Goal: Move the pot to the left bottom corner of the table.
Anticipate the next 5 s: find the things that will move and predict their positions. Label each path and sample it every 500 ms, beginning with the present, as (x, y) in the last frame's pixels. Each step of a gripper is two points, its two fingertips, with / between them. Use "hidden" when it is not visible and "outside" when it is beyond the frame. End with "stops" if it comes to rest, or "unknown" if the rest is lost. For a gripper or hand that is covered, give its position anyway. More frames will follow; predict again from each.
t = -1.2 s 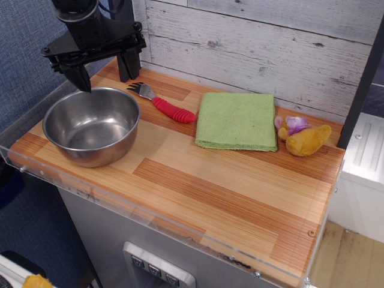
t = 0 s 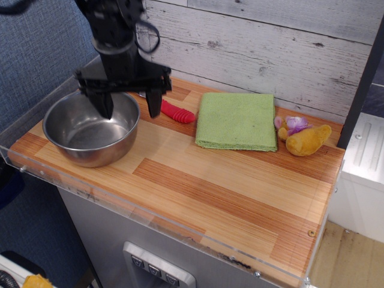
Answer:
stainless steel pot: (91, 127) (90, 129) (88, 132) (85, 134) (81, 135) (92, 95) (141, 118) (191, 140) (222, 159) (225, 173) (233, 181)
black robot gripper: (108, 118)/(154, 117) (116, 128)/(149, 129) (124, 137)/(144, 141) (125, 139)/(139, 143) (121, 134)/(134, 139) (133, 91)/(149, 97) (186, 122)/(202, 127) (238, 153)/(254, 158) (269, 178)/(285, 183) (268, 194)/(284, 200) (274, 207)/(290, 214)

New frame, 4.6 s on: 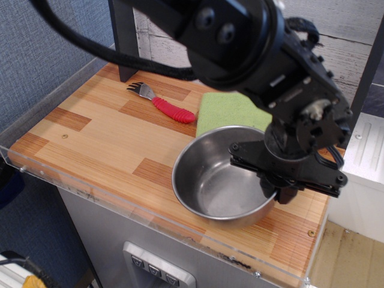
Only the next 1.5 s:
stainless steel pot: (226, 176) (235, 182) (235, 188) (235, 190)
black robot gripper: (268, 197)/(283, 203) (276, 209)/(291, 216) (264, 214)/(298, 227) (250, 208)/(301, 228)

